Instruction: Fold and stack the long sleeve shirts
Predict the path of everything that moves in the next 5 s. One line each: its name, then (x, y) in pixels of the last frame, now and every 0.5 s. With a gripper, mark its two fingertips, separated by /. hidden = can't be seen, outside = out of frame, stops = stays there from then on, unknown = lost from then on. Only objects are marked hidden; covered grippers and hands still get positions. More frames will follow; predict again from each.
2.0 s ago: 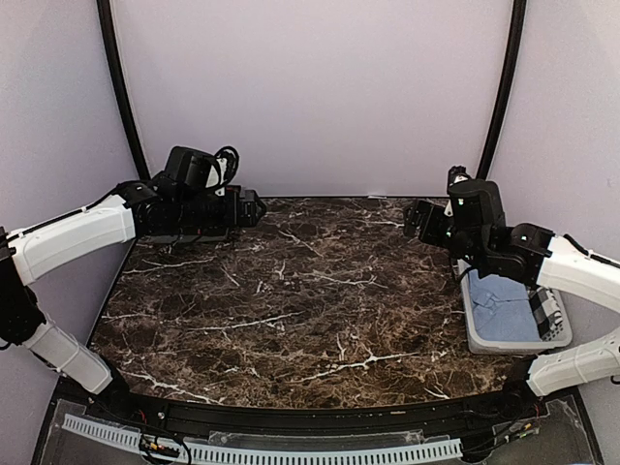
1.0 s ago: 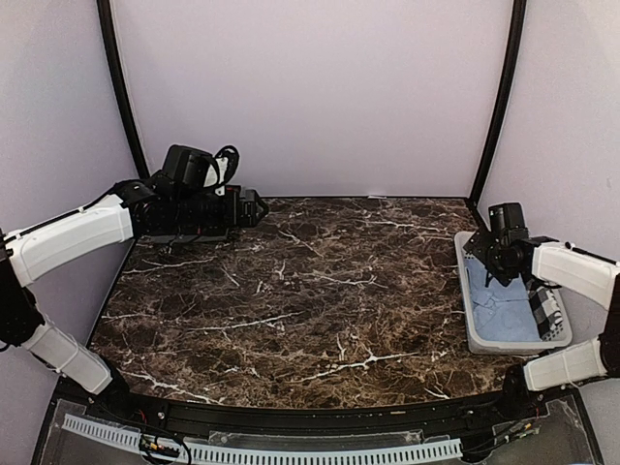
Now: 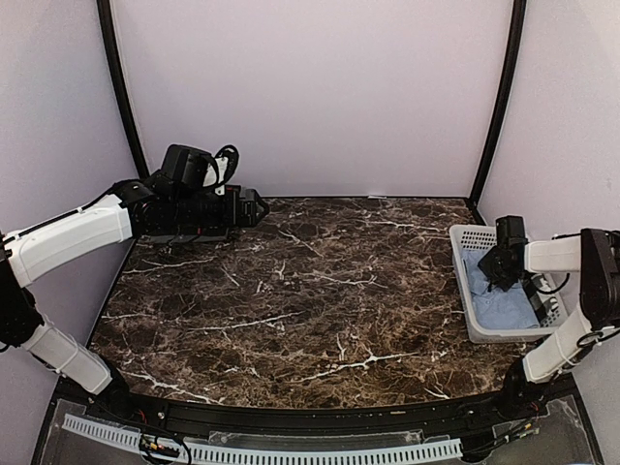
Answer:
light blue long sleeve shirt: (499, 291) (492, 282) (489, 278) (497, 284) (497, 284) (497, 285) (498, 284) (493, 273) (475, 229) (419, 197) (311, 180)
robot's left gripper: (234, 212)/(268, 209) (234, 212)/(268, 209) (234, 209)/(268, 206) (236, 209)/(270, 206) (238, 210)/(272, 206) (238, 210)/(271, 206) (238, 210)/(271, 206) (238, 210)/(272, 206) (240, 210)/(273, 207) (240, 209)/(273, 206) (221, 186)/(256, 181)
robot's right gripper: (491, 272)/(491, 272) (491, 248)/(491, 248) (486, 169)/(486, 169) (455, 169)/(470, 179) (473, 252)/(503, 272) (477, 273)/(492, 283) (490, 267)/(490, 267) (497, 232)/(497, 232) (488, 155)/(488, 155) (414, 90)/(414, 90) (347, 54)/(348, 55)

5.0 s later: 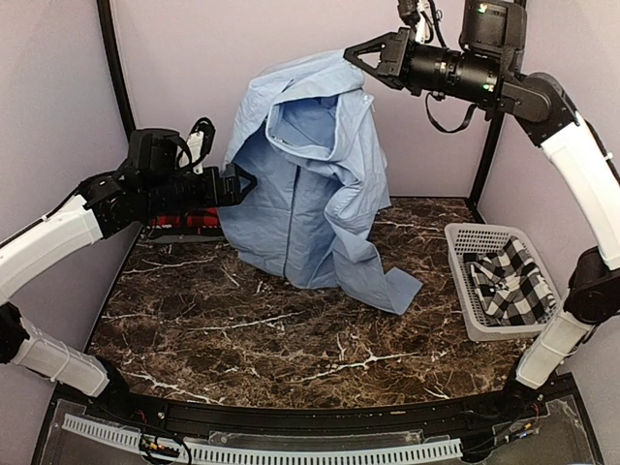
light blue long sleeve shirt: (310, 180) (316, 247) (320, 288) (320, 288) (319, 288) (318, 288) (317, 288) (316, 288) (312, 286) (310, 281) (314, 277)
robot's left gripper: (221, 186)/(256, 181) (222, 198)/(257, 194) (223, 254)/(254, 250) (227, 297)/(251, 292) (238, 318)/(254, 312) (246, 317)/(252, 315) (248, 312)/(249, 312) (245, 299)/(245, 299) (238, 285)/(238, 285) (196, 195)/(197, 195) (203, 215)/(217, 212)
robot's right gripper: (347, 54)/(348, 55) (335, 186)/(343, 190) (350, 212)/(378, 217) (379, 271)/(409, 271) (384, 291)/(412, 292) (377, 308)/(404, 310) (368, 329)/(394, 333) (367, 326)/(382, 331) (381, 320)/(381, 320) (413, 246)/(413, 246) (422, 212)/(422, 212)

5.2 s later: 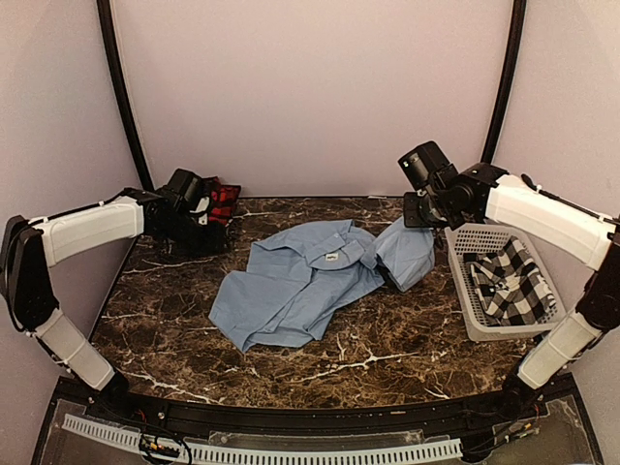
light blue long sleeve shirt: (315, 276) (315, 276) (319, 270) (312, 248) (315, 205) (320, 219) (320, 269) (320, 319) (320, 331) stops
robot's left gripper: (211, 252)/(229, 248) (226, 279)/(248, 273) (233, 271)/(233, 271) (191, 152)/(192, 152) (119, 51)/(120, 51) (45, 5)/(45, 5) (113, 22)/(113, 22) (189, 217)/(189, 217) (167, 213)/(182, 208) (190, 246)/(209, 239) (243, 298)/(261, 292)
robot's right gripper: (421, 213)/(421, 213) (418, 215)/(418, 215) (418, 216)/(418, 216) (446, 175)/(446, 175) (513, 88)/(513, 88) (564, 50)/(564, 51) (485, 54)/(486, 54) (443, 206)/(443, 206) (418, 208)/(444, 208) (365, 266)/(388, 259) (341, 295)/(362, 290)

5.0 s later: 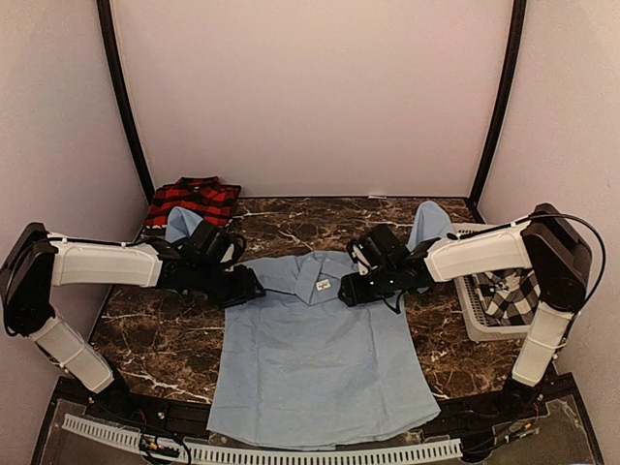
light blue long sleeve shirt: (320, 331) (320, 331) (319, 328) (319, 324) (319, 322) (319, 320) (319, 315) (320, 310) stops
robot's left gripper: (246, 299)/(264, 292) (263, 287)/(278, 281) (268, 266)/(270, 265) (262, 243)/(268, 240) (251, 234)/(274, 224) (261, 250)/(275, 244) (260, 259)/(274, 254) (254, 261)/(268, 256) (215, 250)/(229, 243) (163, 267)/(175, 257) (148, 286)/(164, 275)
robot's right gripper: (340, 296)/(360, 292) (338, 293)/(357, 292) (342, 272)/(343, 272) (336, 223)/(339, 225) (333, 204)/(348, 209) (309, 233)/(314, 233) (297, 228)/(302, 229) (314, 214)/(327, 221) (320, 206)/(336, 211) (311, 243)/(327, 245) (317, 245)/(334, 246)

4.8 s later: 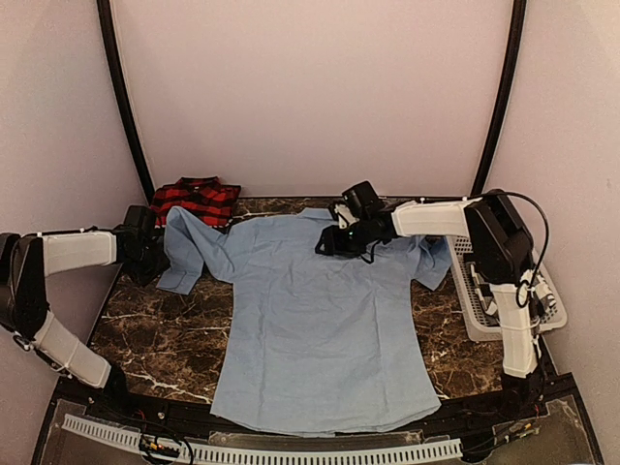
light blue long sleeve shirt: (320, 310) (319, 310) (319, 310) (319, 310) (319, 309) (325, 315) (326, 316) (326, 316) (327, 316) (328, 316) (340, 304)
robot's left gripper: (150, 276)/(162, 266) (151, 290)/(168, 278) (160, 282)/(163, 280) (138, 247)/(138, 247) (181, 185)/(181, 185) (282, 226)/(283, 226) (302, 227)/(303, 227) (304, 228)/(305, 227) (278, 233)/(296, 224) (242, 287)/(262, 281) (242, 300)/(262, 295)
robot's right gripper: (316, 251)/(332, 252) (317, 243)/(334, 243) (316, 245)/(332, 246) (317, 241)/(334, 241) (325, 225)/(343, 225) (325, 233)/(346, 233) (297, 255)/(324, 251) (298, 241)/(305, 240) (317, 242)/(317, 242) (337, 263)/(337, 263) (349, 254)/(350, 254)

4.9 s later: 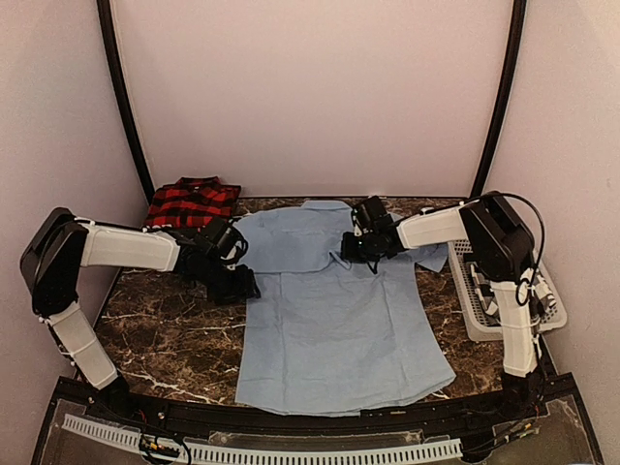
light blue long sleeve shirt: (339, 304) (344, 305) (332, 305) (331, 305) (330, 304) (330, 304) (330, 303) (330, 299) (335, 296) (344, 295) (352, 295)
robot's left gripper: (240, 301)/(260, 295) (245, 275)/(264, 271) (232, 263)/(250, 260) (216, 278)/(234, 274) (207, 346)/(224, 343) (208, 381)/(222, 380) (213, 387)/(223, 386) (216, 382)/(216, 382) (227, 357)/(227, 357) (255, 357)/(255, 357) (283, 371)/(284, 371)
robot's right gripper: (346, 253)/(347, 253) (350, 257)/(351, 257) (347, 258)/(347, 258) (339, 247)/(339, 247) (332, 224)/(333, 224) (331, 210)/(331, 210) (327, 199)/(327, 199) (324, 165)/(324, 165) (341, 133)/(341, 133) (386, 136)/(386, 136) (414, 149)/(414, 149)

